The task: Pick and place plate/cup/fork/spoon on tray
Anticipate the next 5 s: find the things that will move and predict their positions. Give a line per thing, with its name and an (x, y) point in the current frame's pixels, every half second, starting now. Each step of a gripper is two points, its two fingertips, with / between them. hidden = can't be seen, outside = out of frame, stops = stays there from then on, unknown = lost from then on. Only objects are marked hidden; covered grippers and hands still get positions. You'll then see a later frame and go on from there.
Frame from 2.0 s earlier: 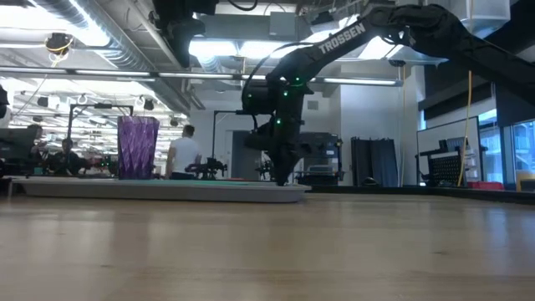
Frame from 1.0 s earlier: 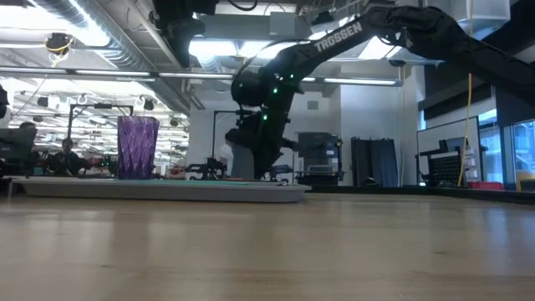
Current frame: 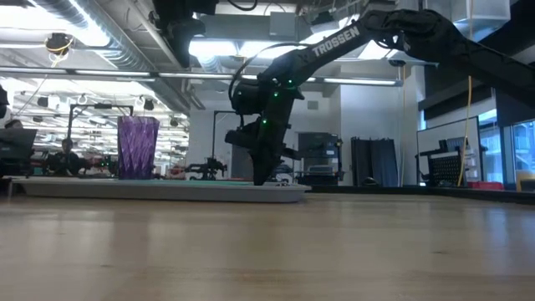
grey tray: (160, 189) (160, 189) (160, 189) (160, 189) (160, 189) (160, 189) (160, 189) (179, 191) (184, 192) (184, 193) (179, 192)
green plate: (186, 182) (186, 182) (186, 182) (186, 182) (186, 182) (186, 182) (186, 182) (198, 183) (200, 184) (200, 184) (195, 184)
silver utensil: (279, 185) (279, 185) (279, 185) (279, 185) (279, 185) (279, 185) (279, 185) (294, 185) (300, 186) stops
robot's left gripper: (185, 65)/(187, 67) (185, 65)/(186, 67) (182, 66)/(183, 67) (156, 81)/(156, 81) (102, 136)/(102, 136) (70, 182)/(70, 182) (61, 194)/(61, 194) (68, 195)/(68, 195) (67, 196)/(67, 196) (61, 204)/(61, 204) (87, 191)/(87, 191)
robot's right gripper: (257, 186)/(257, 186) (255, 189)/(255, 189) (260, 176)/(260, 176) (284, 173)/(284, 173) (280, 174)/(280, 174) (278, 174)/(278, 174) (286, 187)/(286, 187) (325, 209)/(325, 209) (334, 209)/(334, 209) (344, 207)/(344, 207) (328, 200)/(328, 200)

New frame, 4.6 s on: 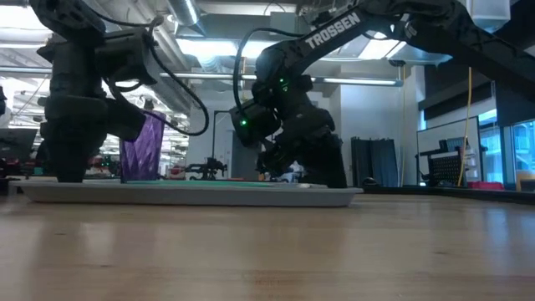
grey tray: (185, 193) (177, 192) (177, 192) (177, 192) (177, 192) (179, 192) (188, 193) (208, 195) (234, 197) (252, 198) (256, 198)
purple faceted cup: (141, 148) (136, 147) (136, 147) (136, 147) (136, 147) (137, 147) (143, 147) (158, 147) (172, 147) (181, 146) (183, 146)
green plate: (201, 184) (194, 184) (194, 184) (194, 184) (194, 184) (195, 184) (203, 184) (220, 185) (238, 186) (250, 186) (253, 186)
silver utensil: (304, 186) (298, 186) (298, 186) (298, 186) (298, 186) (300, 186) (308, 187) (328, 187) (351, 188) (365, 189) (367, 189)
robot's left gripper: (61, 204)/(61, 204) (93, 185)/(93, 185) (113, 153)/(113, 153) (108, 147)/(108, 147) (90, 164)/(90, 164) (95, 178)/(95, 178) (93, 178)/(93, 178) (96, 154)/(96, 154) (87, 116)/(87, 116) (88, 113)/(88, 113) (90, 103)/(90, 103)
robot's right gripper: (345, 207)/(345, 207) (321, 190)/(321, 190) (304, 137)/(304, 137) (301, 79)/(301, 79) (298, 141)/(298, 141) (313, 186)/(313, 186) (331, 199)/(331, 199) (355, 206)/(355, 206) (391, 215)/(391, 215) (409, 201)/(409, 201) (385, 110)/(385, 110)

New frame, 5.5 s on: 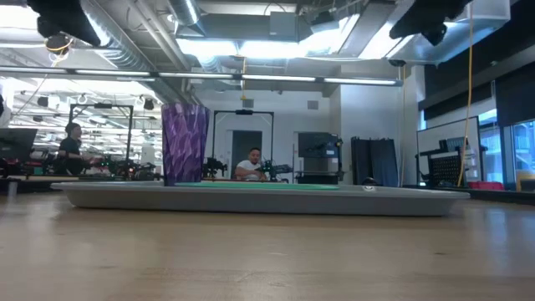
robot's left gripper: (103, 46)/(103, 46) (86, 8)/(86, 8) outside outside outside (133, 20)/(133, 20) (141, 56)/(141, 56) (140, 55)/(140, 55) (141, 74)/(141, 74) stops
robot's right gripper: (388, 38)/(388, 38) (407, 20)/(407, 20) (430, 9)/(430, 9) (438, 19)/(438, 19) (439, 25)/(439, 25) (445, 23)/(444, 23) (443, 53)/(443, 53) (443, 59)/(443, 60) (430, 70)/(428, 72) stops

